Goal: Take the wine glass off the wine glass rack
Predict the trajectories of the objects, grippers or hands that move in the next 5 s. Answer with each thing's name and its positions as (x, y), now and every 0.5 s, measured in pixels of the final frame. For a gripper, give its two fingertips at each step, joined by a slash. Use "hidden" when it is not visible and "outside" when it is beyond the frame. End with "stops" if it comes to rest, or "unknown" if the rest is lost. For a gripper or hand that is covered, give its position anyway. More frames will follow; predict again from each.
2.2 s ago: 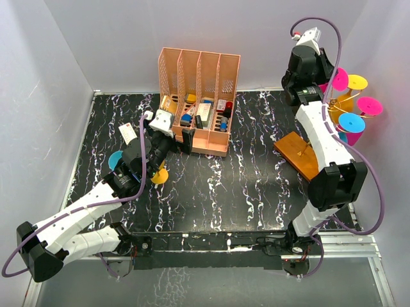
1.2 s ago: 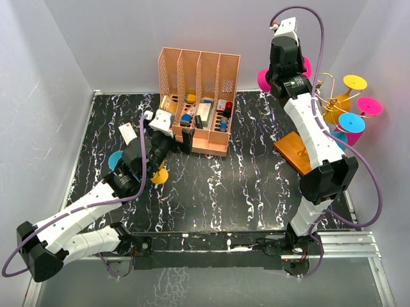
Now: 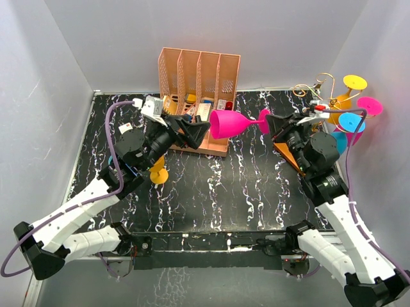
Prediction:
pink wine glass: (236, 123) (237, 129) (234, 141) (212, 152) (192, 155) (185, 159) (182, 162) stops
robot's left gripper: (189, 117)/(210, 123) (214, 125)/(226, 127) (216, 140)/(217, 140) (197, 150)/(198, 150) (178, 152)/(180, 152) (170, 155)/(172, 155) (166, 158)/(171, 158) (161, 132)/(177, 132) (149, 96)/(173, 95) (150, 103)/(175, 105) (147, 108)/(173, 111)
robot's right gripper: (268, 114)/(269, 114) (270, 115)/(271, 115) (262, 128)/(275, 127) (261, 132)/(285, 130) (257, 132)/(280, 130) (252, 134)/(275, 132) (253, 129)/(275, 127) (253, 126)/(276, 124) (254, 122)/(278, 120) (254, 112)/(279, 111) (254, 81)/(282, 78)

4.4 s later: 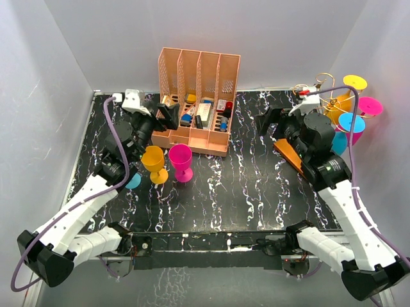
blue wine glass: (338, 137) (338, 137) (338, 137) (338, 137) (338, 137) (338, 137) (338, 137) (337, 137) (335, 139) (333, 140) (330, 139)
robot's left gripper: (152, 101)/(177, 103) (147, 108)/(173, 111) (153, 111)/(179, 115) (160, 114)/(187, 122) (155, 113)/(183, 120) (153, 114)/(182, 122) stops
robot's right gripper: (255, 115)/(280, 114) (250, 90)/(277, 86) (287, 78)/(319, 77) (327, 98)/(357, 100) (331, 111)/(353, 112) (337, 114)/(352, 114) (342, 115)/(355, 114) (345, 118)/(357, 117) (348, 119)/(354, 118) (350, 118)/(353, 118) (351, 119)/(354, 118)

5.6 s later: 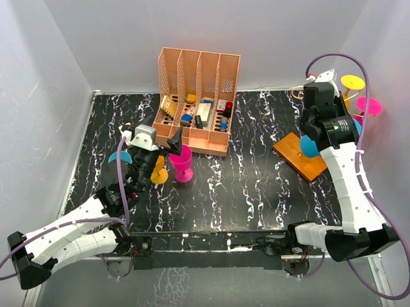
blue wine glass: (324, 139) (326, 132) (335, 122) (340, 126) (346, 134) (317, 151) (280, 164) (257, 148) (241, 138) (240, 140) (239, 143)
robot's left gripper: (153, 116)/(182, 125) (153, 116)/(183, 125) (153, 116)/(182, 125) (153, 116)/(182, 125) (154, 116)/(183, 126) (159, 117)/(187, 127) (169, 120)/(196, 130) (168, 121)/(193, 127) (197, 134)/(213, 145) (212, 141)/(224, 148) (219, 146)/(220, 147)
robot's right gripper: (349, 119)/(351, 118) (346, 112)/(348, 111) (351, 102)/(353, 102) (359, 106)/(361, 106) (365, 117)/(367, 116) (354, 134)/(356, 134) (300, 139)/(302, 138) (278, 121)/(279, 121) (275, 120)/(276, 120) (272, 122)/(273, 121) (270, 124)/(271, 123)

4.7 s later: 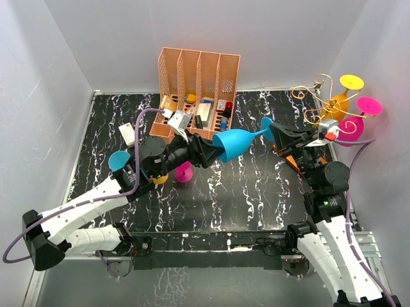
blue wine glass: (240, 141) (238, 144) (209, 169) (172, 197) (159, 195) (156, 197) (154, 198) (152, 199) stops
robot's left gripper: (214, 143)/(224, 148) (218, 147)/(219, 147) (199, 172)/(200, 172) (156, 201)/(157, 200) (144, 200)/(145, 200) (143, 205)/(145, 205) (142, 206)/(146, 203) (132, 200)/(150, 190) (132, 151)/(159, 144) (179, 96)/(208, 100) (149, 95)/(175, 94)
robot's right gripper: (271, 123)/(272, 122) (266, 126)/(274, 122) (258, 129)/(279, 119) (258, 127)/(280, 119) (259, 126)/(281, 120) (257, 127)/(280, 121) (257, 127)/(280, 121) (257, 127)/(280, 121) (249, 126)/(271, 120) (242, 117)/(263, 110) (256, 76)/(283, 74)

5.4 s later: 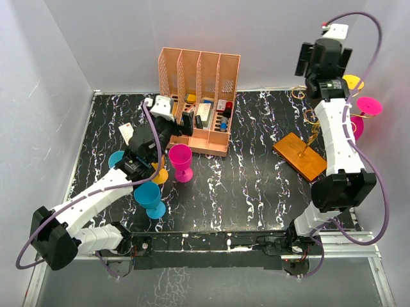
yellow wine glass: (340, 101) hidden hidden (340, 101) (340, 101) (340, 101) (338, 100) (334, 97) (336, 98) (338, 99) (330, 97)
robot's left gripper: (167, 105)/(193, 111) (177, 108)/(204, 119) (177, 109)/(204, 121) stops
robot's right gripper: (307, 65)/(333, 69) (336, 73)/(361, 75) (340, 81)/(357, 78) (337, 82)/(354, 78) (339, 80)/(353, 76) (343, 79)/(354, 76) (346, 78)/(351, 77) (352, 73)/(354, 72) (354, 77)/(356, 77) (356, 77)/(358, 76) (347, 76)/(349, 75)

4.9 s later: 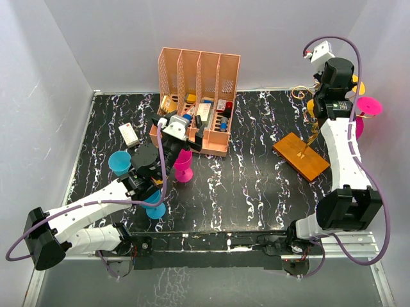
yellow wine glass: (332, 100) (326, 87) (304, 88) (276, 95) (248, 101) (233, 122) (228, 129) (227, 133) (218, 149) (204, 172) (196, 185)
robot's left gripper: (178, 111)/(205, 123) (178, 111)/(205, 123) (178, 111)/(205, 123) (179, 113)/(205, 124) (176, 113)/(202, 122) (166, 114)/(189, 115) (193, 131)/(209, 133) (207, 137)/(210, 137) (199, 149)/(200, 150) (188, 176)/(189, 176) (177, 188)/(178, 188)
robot's right gripper: (349, 77)/(351, 76) (344, 66)/(346, 65) (344, 46)/(346, 46) (301, 47)/(302, 47) (273, 93)/(274, 93) (260, 108)/(261, 107) (258, 111)/(260, 110) (254, 113)/(255, 113) (252, 119)/(269, 111) (258, 116)/(276, 111) (260, 117)/(278, 112)

